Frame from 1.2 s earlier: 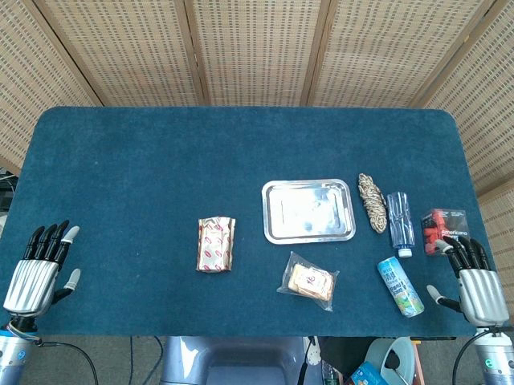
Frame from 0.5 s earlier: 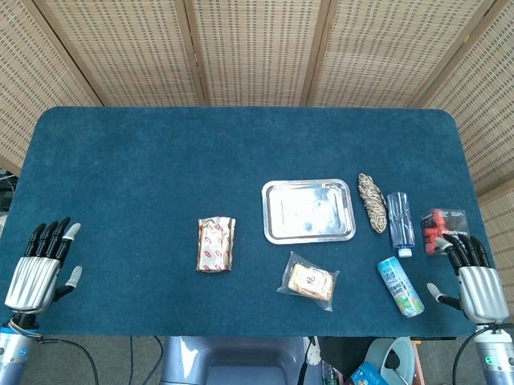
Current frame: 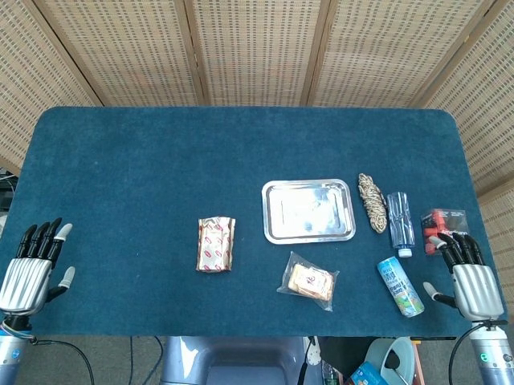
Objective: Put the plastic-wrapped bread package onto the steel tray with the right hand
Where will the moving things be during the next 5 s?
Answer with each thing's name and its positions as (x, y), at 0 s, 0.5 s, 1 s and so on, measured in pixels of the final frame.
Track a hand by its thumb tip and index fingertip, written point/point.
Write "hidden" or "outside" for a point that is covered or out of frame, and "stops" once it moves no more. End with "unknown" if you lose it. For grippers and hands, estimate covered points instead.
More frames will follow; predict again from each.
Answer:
plastic-wrapped bread package: (309, 282) (309, 282) (309, 282) (309, 282) (309, 282) (309, 282) (308, 282) (308, 285) (306, 275) (305, 245) (306, 219)
left robot hand: (71, 268)/(70, 225) (76, 267)/(76, 224) (76, 270)/(76, 227) (68, 271)/(65, 229) (62, 276)/(55, 232) (56, 277)/(47, 233) (51, 275)/(41, 232) (49, 275)/(39, 231) (48, 273)/(38, 230) (48, 269)/(37, 225) (50, 263)/(39, 219)
right robot hand: (425, 283)/(430, 237) (414, 282)/(415, 236) (374, 296)/(362, 252) (349, 309)/(325, 269) (332, 319)/(306, 281) (323, 315)/(294, 282) (316, 309)/(286, 277) (315, 307)/(288, 279) (314, 294)/(288, 266) (313, 264)/(288, 235) (315, 235)/(292, 209)

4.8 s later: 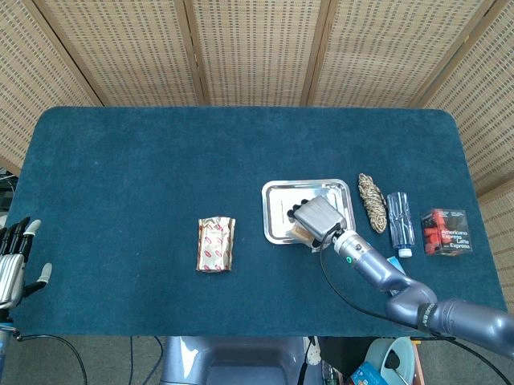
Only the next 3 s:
plastic-wrapped bread package: (308, 229) (305, 213) (302, 213) (299, 217) stops
left robot hand: (49, 265)/(39, 221) (49, 261)/(39, 218) (47, 261)/(37, 217) (46, 260)/(36, 216) (56, 257)/(50, 213) (73, 257)/(73, 213) (81, 259)/(84, 215)
right robot hand: (314, 245)/(290, 218) (315, 228)/(292, 203) (317, 225)/(291, 194) (323, 225)/(290, 182) (366, 230)/(350, 180) (434, 256)/(445, 199) (459, 282)/(482, 227)

